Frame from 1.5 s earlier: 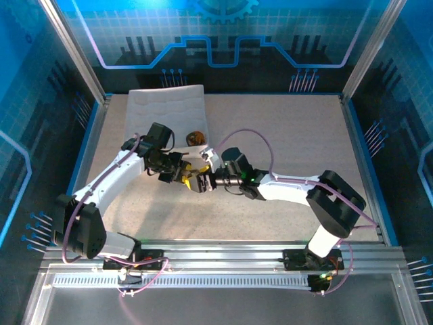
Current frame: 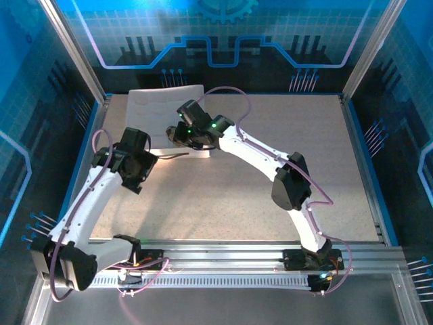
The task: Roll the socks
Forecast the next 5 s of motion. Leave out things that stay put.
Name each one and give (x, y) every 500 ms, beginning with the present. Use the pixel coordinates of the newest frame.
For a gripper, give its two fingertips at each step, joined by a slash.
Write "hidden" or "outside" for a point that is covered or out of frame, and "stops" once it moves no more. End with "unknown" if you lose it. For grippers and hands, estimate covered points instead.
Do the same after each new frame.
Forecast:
brown patterned rolled sock: (174, 134) (176, 136) (179, 141) (178, 142) (177, 142) (180, 142) (182, 144) (185, 146) (188, 150) stops
white fabric organizer box: (166, 123) (166, 123) (166, 123) (166, 123) (166, 123) (167, 124) (169, 125) (171, 128) (175, 131) stops
robot's left gripper: (140, 183)/(151, 163) (129, 196)/(141, 176) (128, 201)/(140, 181) (126, 204)/(139, 184) (126, 205)/(139, 185) (126, 205)/(139, 185) (127, 205)/(139, 185) (126, 205)/(138, 185) (127, 205)/(138, 184) (129, 203)/(140, 183) (132, 198)/(143, 178)
robot's right gripper: (178, 138)/(180, 139) (179, 143)/(181, 144) (178, 143)/(180, 145) (178, 143)/(179, 146) (176, 141)/(177, 143) (176, 134)/(180, 145) (183, 141)/(186, 146) (182, 139)/(187, 147) (184, 138)/(191, 151) (188, 140)/(190, 143) (183, 149)/(185, 150)

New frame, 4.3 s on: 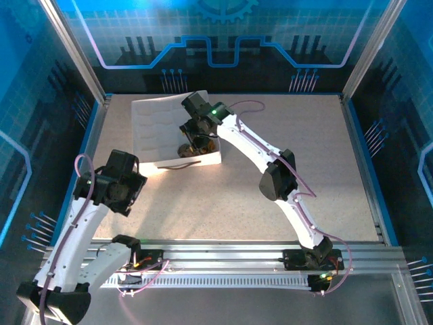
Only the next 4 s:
brown patterned rolled sock: (187, 151) (187, 151) (187, 151) (188, 150) (189, 150) (189, 150) (190, 149) (194, 145) (197, 142)
orange-brown rolled sock: (208, 146) (208, 146) (208, 146) (209, 145) (209, 145) (209, 145) (210, 144) (212, 142) (215, 139)
white fabric organizer box: (175, 131) (175, 131) (175, 131) (175, 131) (176, 131) (176, 131) (177, 130) (182, 126) (186, 123)
robot's left gripper: (128, 204)/(140, 184) (131, 199)/(142, 179) (132, 198)/(143, 178) (133, 195)/(145, 175) (131, 185)/(146, 162) (103, 191)/(125, 173) (112, 189)/(134, 177) (118, 165)/(139, 155) (133, 152)/(155, 149)
robot's right gripper: (185, 136)/(191, 147) (187, 146)/(189, 147) (186, 154)/(187, 154) (189, 150)/(192, 151) (204, 131)/(226, 131) (284, 159)/(310, 159) (281, 165)/(304, 162) (278, 161)/(300, 157) (278, 150)/(300, 146)

